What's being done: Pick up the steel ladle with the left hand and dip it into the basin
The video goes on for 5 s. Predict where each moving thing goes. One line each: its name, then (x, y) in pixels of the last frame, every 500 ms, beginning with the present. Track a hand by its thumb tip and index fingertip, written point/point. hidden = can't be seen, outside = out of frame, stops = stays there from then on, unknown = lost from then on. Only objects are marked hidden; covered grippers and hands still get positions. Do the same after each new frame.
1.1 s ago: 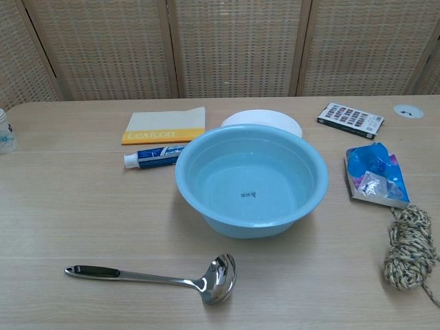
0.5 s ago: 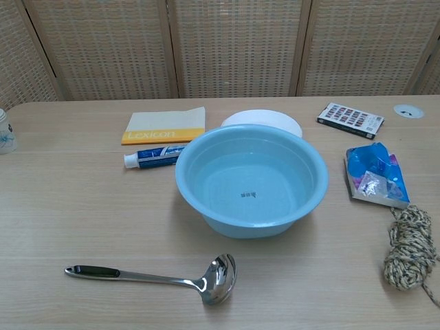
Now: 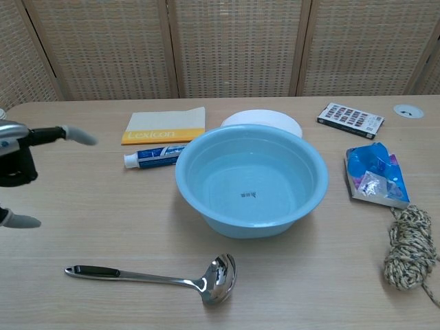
steel ladle with black handle: (151, 279) (151, 279) (151, 279) (151, 279) (150, 280) (147, 280) (138, 272) (124, 239) (135, 169) (189, 139) (231, 151)
left robot hand: (40, 223)/(96, 142) (107, 271)/(126, 253) (112, 282)/(130, 266) (112, 282)/(128, 267) (113, 283)/(124, 271) (112, 277)/(119, 269) (100, 260)/(108, 252) (82, 220)/(91, 211) (93, 150)/(102, 143) (152, 119)/(158, 116) (195, 127)/(201, 124)

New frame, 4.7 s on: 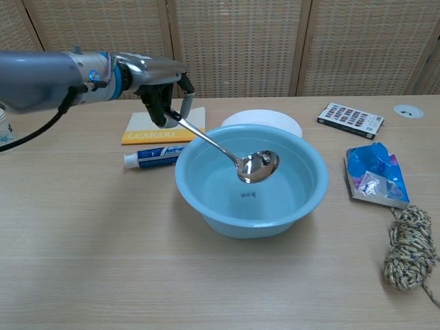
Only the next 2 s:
steel ladle with black handle: (214, 142) (241, 157) (253, 171) (249, 169) (236, 152)
left robot hand: (178, 122)/(183, 119) (207, 130)/(212, 127) (220, 144)/(226, 140) (216, 141)/(221, 138) (204, 124)/(209, 122)

